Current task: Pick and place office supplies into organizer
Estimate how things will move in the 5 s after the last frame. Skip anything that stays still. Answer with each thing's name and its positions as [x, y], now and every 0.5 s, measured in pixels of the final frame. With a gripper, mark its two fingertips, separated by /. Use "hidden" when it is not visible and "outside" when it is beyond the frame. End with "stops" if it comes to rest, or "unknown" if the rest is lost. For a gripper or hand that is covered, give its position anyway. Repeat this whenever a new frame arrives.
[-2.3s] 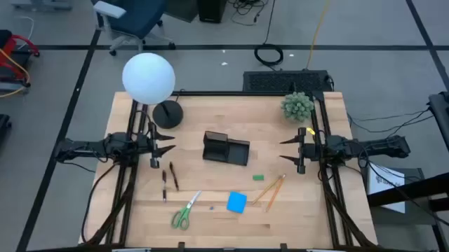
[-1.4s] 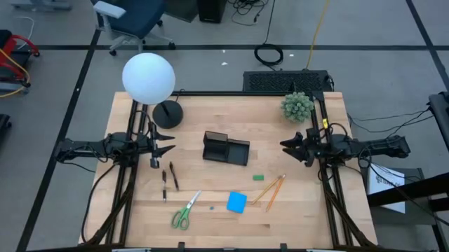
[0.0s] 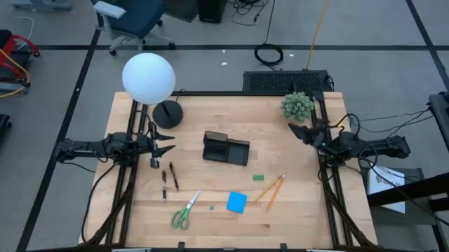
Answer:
robot's right gripper: [289, 127]/[286, 126] [305, 114]/[302, 110] [295, 108]/[297, 102] [274, 121]/[278, 111] [272, 152]/[273, 141] [268, 159]/[269, 150] [285, 162]/[282, 152] [281, 171]/[277, 160] [271, 179]/[267, 169] [270, 188]/[267, 179] [273, 193]/[268, 184]

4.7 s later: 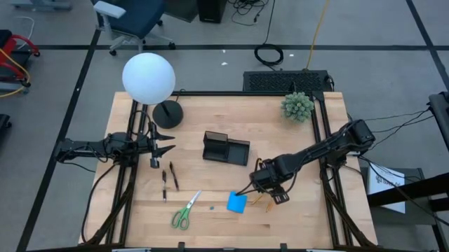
yellow pencil: [267, 190] [267, 190] [267, 190] [267, 190] [267, 189] [266, 188] [265, 186] [263, 179] [254, 168] [239, 151] [223, 134]
robot's right gripper: [272, 192]/[268, 182] [273, 191]/[267, 182] [270, 190]/[265, 182] [269, 191]/[265, 184] [268, 189]/[266, 186] [268, 188]/[268, 187] [270, 186]/[269, 186] [271, 180]/[271, 180] [261, 166]/[261, 166] [243, 152]/[243, 152] [225, 137]/[225, 136]

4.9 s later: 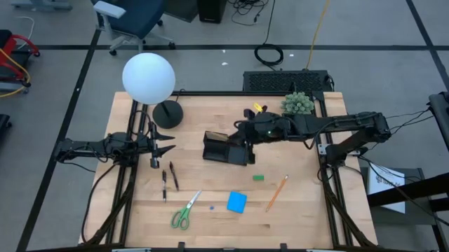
yellow pencil: [224, 137] [217, 123] [217, 115] [214, 117] [212, 118] stops
robot's left gripper: [175, 139]/[176, 146] [175, 139]/[176, 146] [175, 139]/[176, 146] [162, 125]/[158, 129] [152, 113]/[146, 113] [179, 115]/[178, 120] [204, 132]/[203, 141] [202, 130]/[203, 138] [204, 132]/[205, 138] [210, 134]/[211, 140] [210, 134]/[212, 139]
robot's right gripper: [227, 139]/[227, 138] [218, 124]/[218, 123] [217, 118]/[217, 118] [212, 121]/[212, 120] [212, 120]/[213, 120] [212, 121]/[213, 120] [212, 119]/[212, 118] [212, 119]/[212, 119] [211, 116]/[211, 116] [211, 117]/[211, 118] [210, 122]/[210, 123]

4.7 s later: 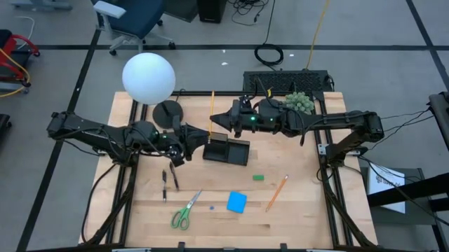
yellow pencil: [211, 118] [211, 121] [211, 124] [211, 127] [209, 128] [204, 130] [205, 127] stops
robot's right gripper: [211, 118]/[211, 118] [210, 124]/[210, 124] [210, 125]/[210, 125] [211, 126]/[211, 126] [208, 127]/[208, 127] [203, 129]/[204, 129] [204, 126]/[204, 127] stops

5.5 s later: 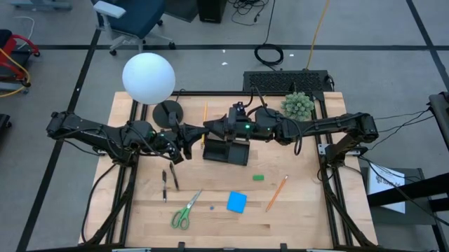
yellow pencil: [204, 125] [200, 120] [197, 115] [193, 110] [198, 108] [208, 113] [215, 120] [219, 126] [221, 130] [221, 134] [222, 137]
robot's left gripper: [209, 132]/[209, 132] [207, 126]/[207, 126] [202, 116]/[203, 116] [197, 108]/[197, 109] [200, 102]/[200, 102] [211, 108]/[212, 109] [220, 117]/[220, 117] [224, 122]/[224, 123] [226, 127]/[226, 128] [225, 129]/[225, 130] [222, 131]/[223, 132]
robot's right gripper: [204, 123]/[204, 126] [205, 116]/[205, 118] [206, 110]/[209, 109] [219, 126]/[222, 121] [227, 140]/[229, 134] [233, 142]/[235, 136] [240, 138]/[242, 132] [242, 135]/[244, 129] stops

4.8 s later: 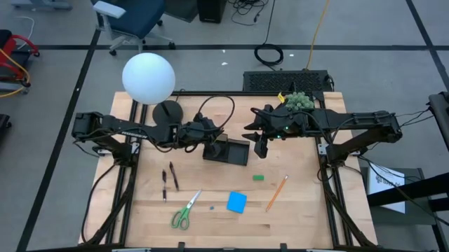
robot's left gripper: [224, 130]/[224, 130] [220, 131]/[221, 133] [223, 133]/[223, 134] [222, 127]/[222, 129] [201, 113]/[202, 116] [192, 109]/[192, 111] stops
robot's right gripper: [242, 135]/[244, 129] [242, 135]/[244, 129] [242, 134]/[244, 128] [242, 135]/[244, 129] [242, 141]/[243, 135] [258, 158]/[257, 152] [274, 161]/[273, 155] [287, 179]/[284, 173] [283, 189]/[279, 184] [280, 189]/[276, 184] [269, 182]/[272, 178]

